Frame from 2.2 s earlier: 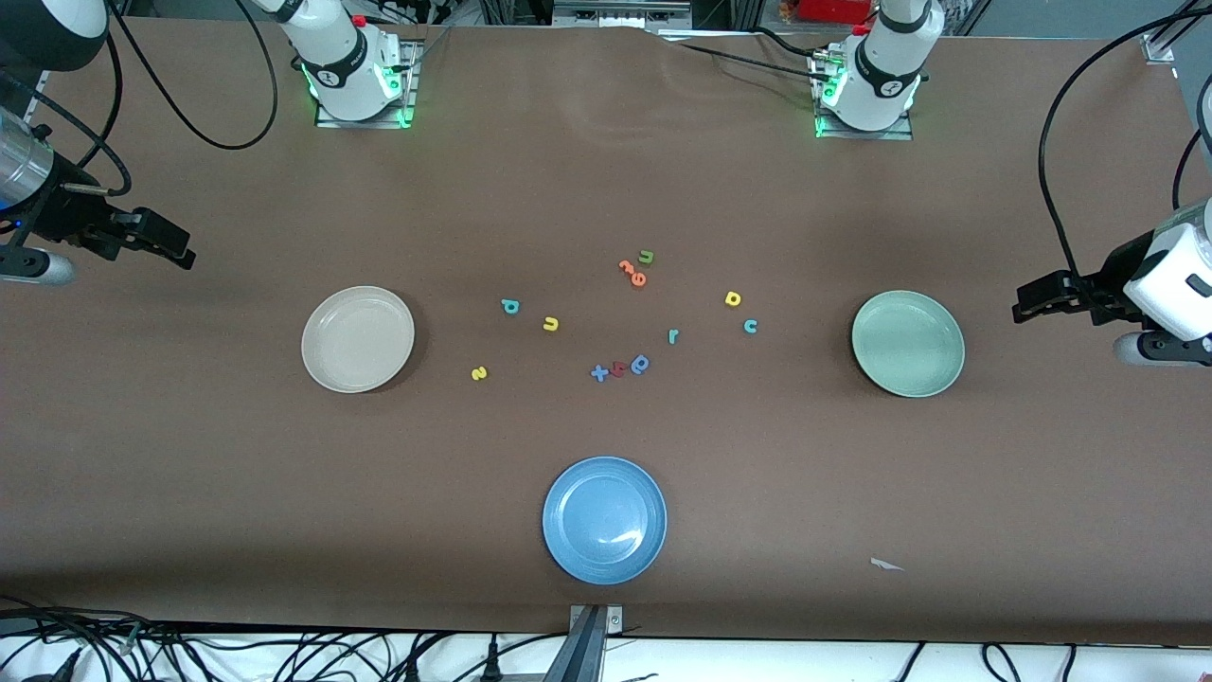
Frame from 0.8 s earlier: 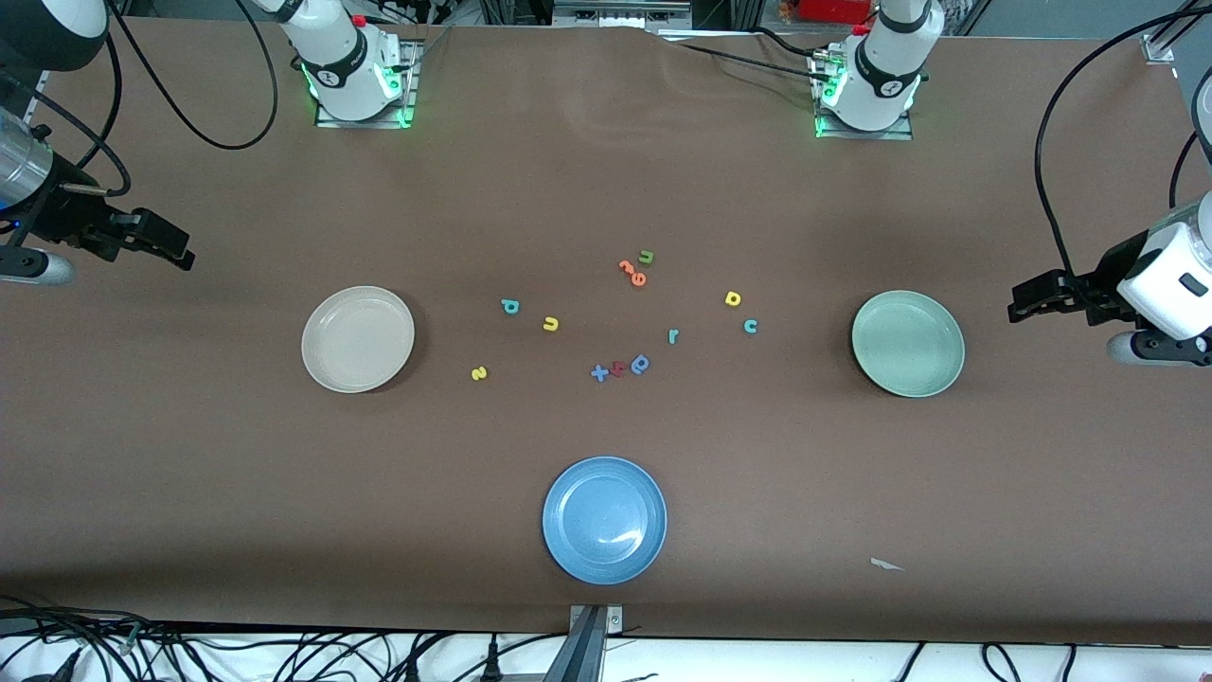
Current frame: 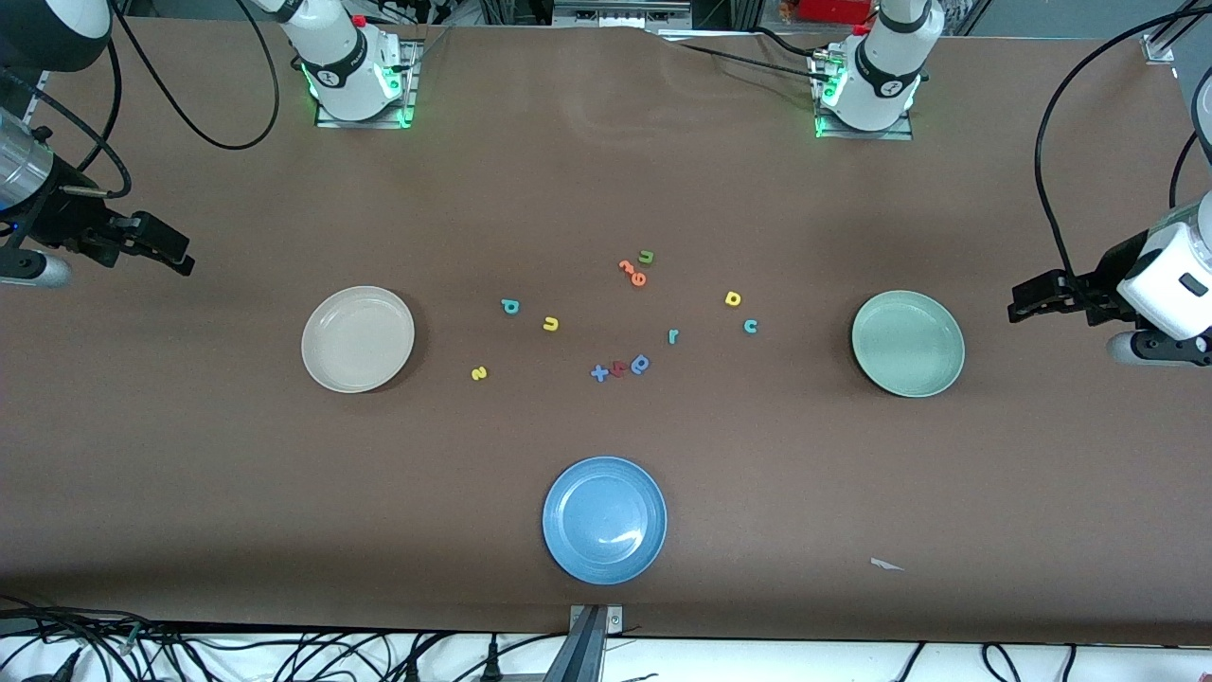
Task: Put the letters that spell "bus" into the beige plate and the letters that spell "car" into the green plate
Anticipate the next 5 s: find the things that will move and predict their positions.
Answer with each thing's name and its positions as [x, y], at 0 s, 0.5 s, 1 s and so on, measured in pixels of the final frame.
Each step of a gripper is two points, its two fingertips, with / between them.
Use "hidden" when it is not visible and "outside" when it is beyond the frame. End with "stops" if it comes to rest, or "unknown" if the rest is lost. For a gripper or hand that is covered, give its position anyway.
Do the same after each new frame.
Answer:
robot's left gripper: [1013, 314]/[1085, 317] [1013, 314]/[1085, 317] [1013, 314]/[1085, 317] [1014, 315]/[1086, 318] [1018, 320]/[1089, 321] [1047, 322]/[1118, 320] [1057, 329]/[1129, 330] [1045, 330]/[1116, 333] [1046, 331]/[1117, 333] [1043, 333]/[1113, 335] [1056, 337]/[1124, 336]
robot's right gripper: [119, 262]/[188, 269] [119, 262]/[188, 270] [120, 262]/[188, 270] [120, 262]/[188, 270] [120, 262]/[189, 270] [120, 262]/[189, 270] [120, 262]/[189, 270] [120, 262]/[189, 270] [129, 261]/[198, 267] [197, 243]/[265, 249] [318, 277]/[378, 291]

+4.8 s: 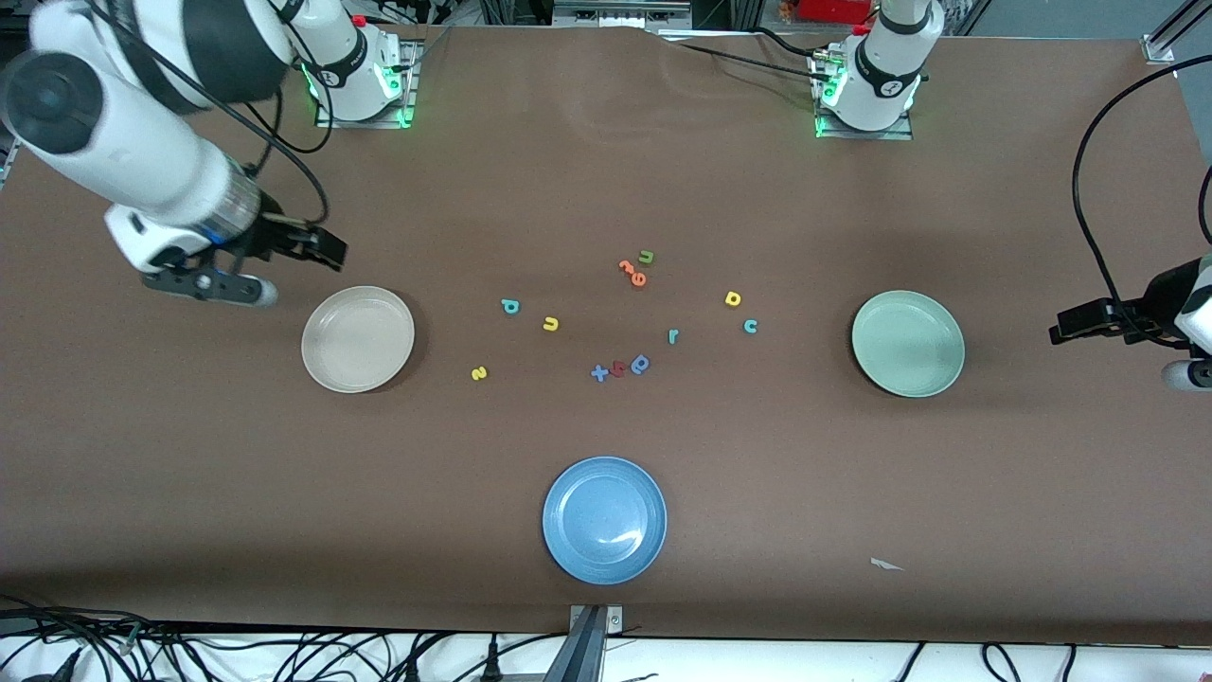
yellow letter s: [479, 373] [479, 373] [479, 373] [479, 373] [479, 373] hidden hidden hidden hidden hidden [373, 339]
robot's left gripper: [1055, 336]/[1123, 336] [1028, 341]/[1093, 341] [887, 325]/[947, 320] [786, 305]/[839, 300] [739, 299]/[786, 293] [721, 298]/[762, 292] [715, 298]/[752, 292] [717, 302]/[751, 296] [721, 304]/[746, 300] [724, 308]/[738, 306] [775, 335]/[791, 331]
robot's right gripper: [273, 257]/[337, 266] [372, 300]/[424, 323] [431, 307]/[471, 341] [454, 340]/[479, 368] [463, 351]/[485, 377] [468, 358]/[487, 381] [475, 371]/[482, 380] [441, 368]/[449, 377] [377, 347]/[387, 356] [357, 329]/[374, 341] [380, 301]/[417, 335]

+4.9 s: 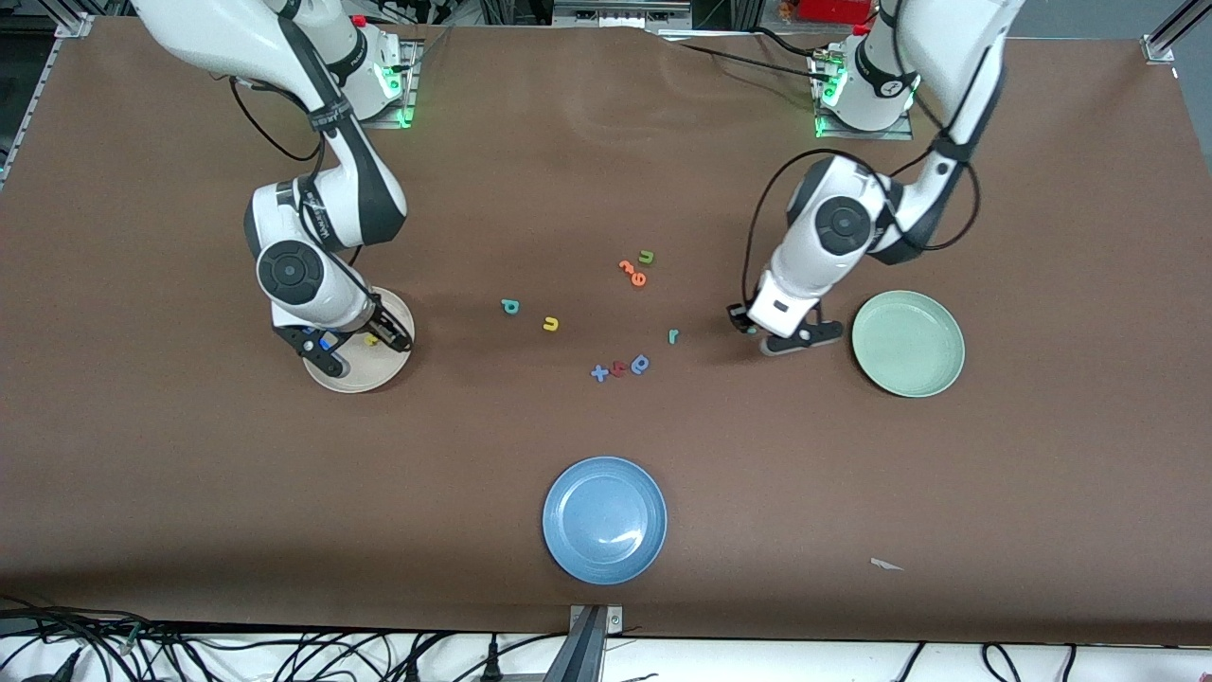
teal letter b: [509, 305] [509, 305] [509, 305] hidden hidden [489, 313] hidden hidden [394, 333] stops
robot's left gripper: [744, 328]/[760, 324] [879, 353]/[896, 349] [898, 351]/[926, 349] [859, 356]/[909, 348] [771, 341]/[817, 325] [739, 335]/[775, 321] [734, 332]/[766, 320] [737, 333]/[759, 324] [744, 336]/[756, 331] [826, 369]/[840, 363] [898, 347]/[913, 344]
robot's right gripper: [362, 308]/[398, 339] [462, 284]/[490, 323] [509, 287]/[525, 320] [501, 300]/[512, 323] [509, 296]/[520, 317] [508, 302]/[514, 313] [446, 310]/[455, 321] [365, 310]/[375, 320] [364, 291]/[396, 323] [445, 287]/[480, 324] [523, 305]/[565, 331]

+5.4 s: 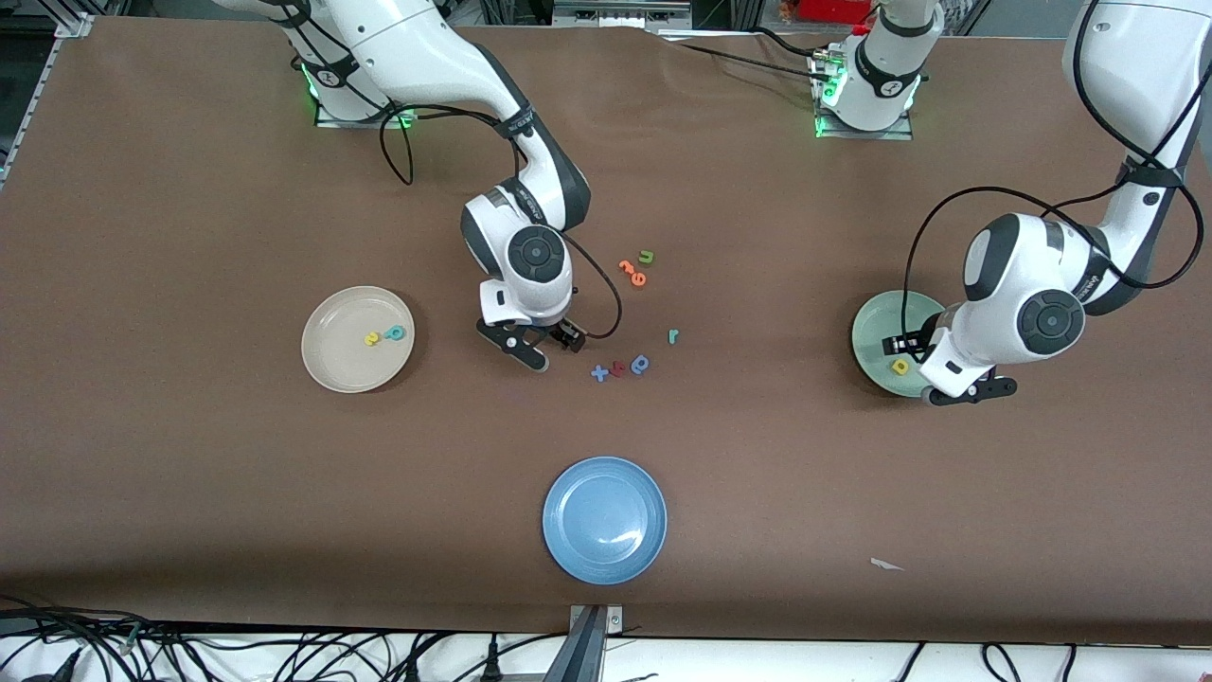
teal letter r: [672, 335] [672, 335] [672, 335] [672, 335] hidden hidden hidden hidden hidden hidden [943, 347]
robot's left gripper: [891, 346]/[925, 341] [816, 348]/[865, 332] [731, 358]/[773, 339] [678, 341]/[719, 323] [661, 335]/[701, 319] [660, 336]/[694, 322] [665, 335]/[684, 327] [674, 336]/[682, 333] [770, 353]/[780, 349] [895, 350]/[906, 348] [945, 342]/[956, 342]
robot's right gripper: [527, 318]/[565, 344] [541, 317]/[567, 334] [549, 323]/[560, 330] [516, 331]/[528, 339] [397, 336]/[411, 342] [326, 323]/[341, 328] [313, 314]/[361, 330] [311, 315]/[371, 330] [261, 311]/[323, 324] [189, 299]/[260, 304] [150, 284]/[222, 287]

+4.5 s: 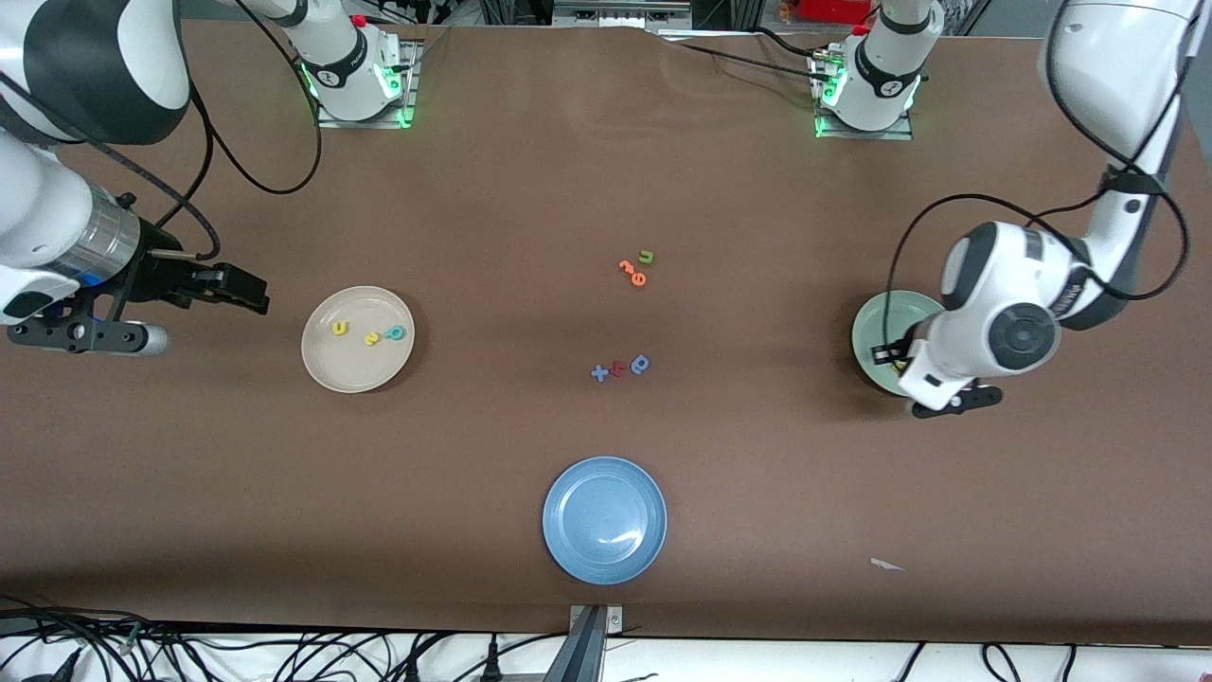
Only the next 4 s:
robot's left gripper: [892, 351]/[902, 349] [946, 342]/[956, 342] [942, 357]/[978, 355] [992, 365]/[1054, 359] [1031, 357]/[1097, 348] [1043, 357]/[1111, 348] [1041, 358]/[1112, 349] [1047, 336]/[1114, 332] [1043, 326]/[1114, 327]
robot's right gripper: [191, 300]/[262, 305] [153, 285]/[225, 287] [134, 261]/[207, 263] [148, 251]/[219, 252] [151, 248]/[224, 247] [151, 248]/[225, 247] [151, 247]/[225, 247] [152, 247]/[225, 246] [142, 245]/[215, 246]

